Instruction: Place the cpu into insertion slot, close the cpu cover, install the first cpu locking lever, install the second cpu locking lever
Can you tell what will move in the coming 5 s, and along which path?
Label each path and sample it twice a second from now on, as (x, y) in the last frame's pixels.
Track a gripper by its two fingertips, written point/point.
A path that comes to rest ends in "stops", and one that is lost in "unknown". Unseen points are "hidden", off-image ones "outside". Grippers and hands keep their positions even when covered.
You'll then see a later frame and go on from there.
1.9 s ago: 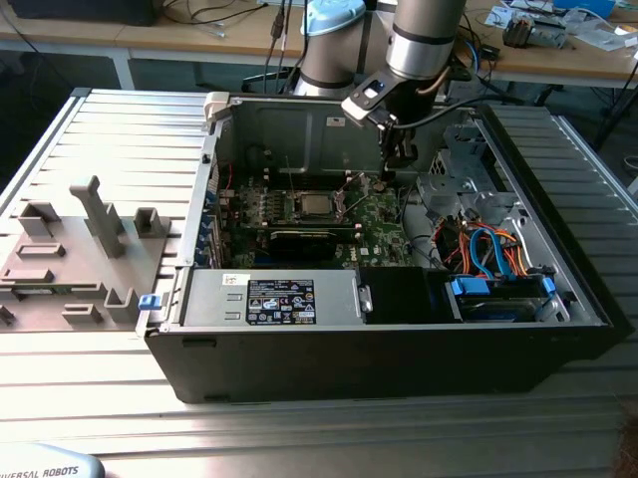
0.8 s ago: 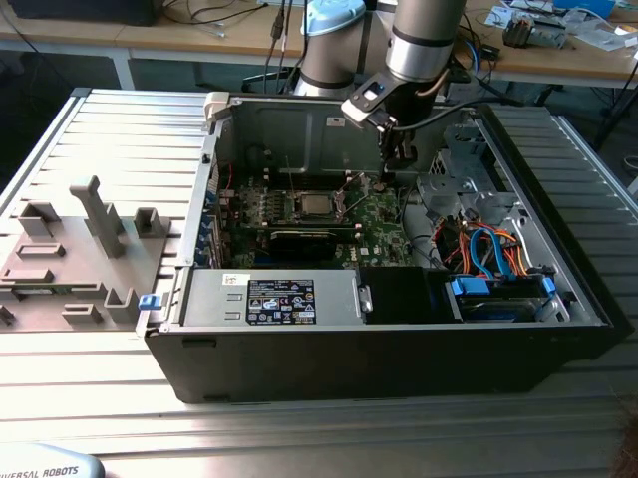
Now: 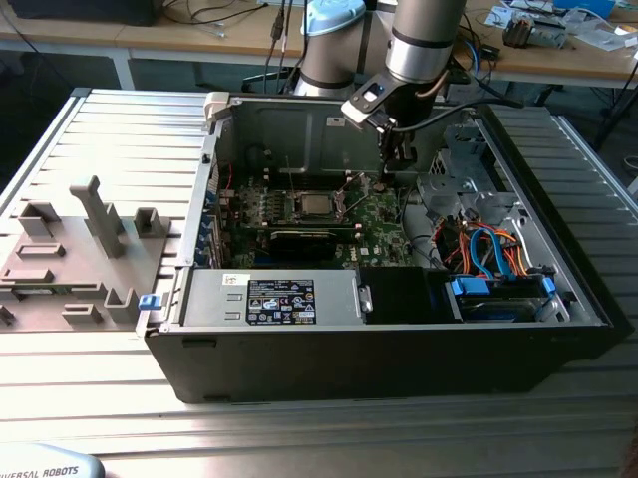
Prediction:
gripper: (385, 181)/(385, 181) (385, 181)/(385, 181) (384, 181)/(384, 181) (382, 182)/(382, 182) (381, 185)/(381, 185) (379, 185)/(379, 185) (373, 185)/(373, 185) (370, 185)/(370, 185) (366, 185)/(366, 185) stops

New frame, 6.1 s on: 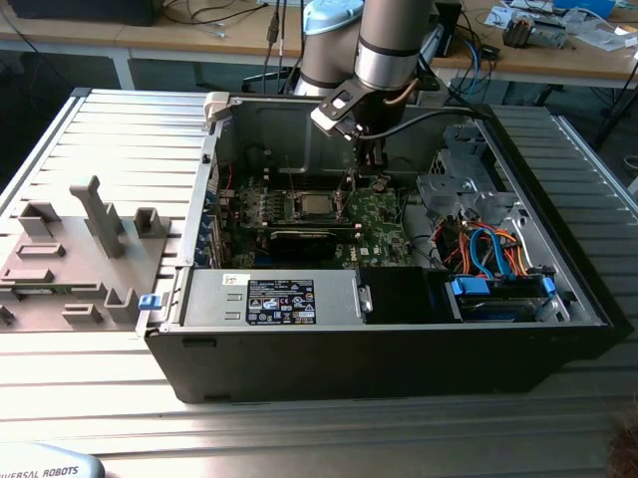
metal CPU socket cover: (344, 191) (344, 191) (344, 191) (343, 191) (343, 191) (342, 191) (342, 191) (341, 191) (340, 191) (334, 194) (329, 197)

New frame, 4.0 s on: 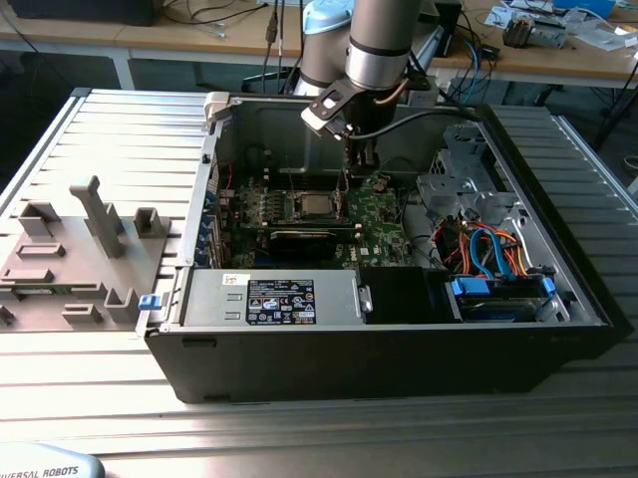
metal CPU socket cover: (340, 191) (334, 194) (329, 197) (323, 200) (317, 203) stops

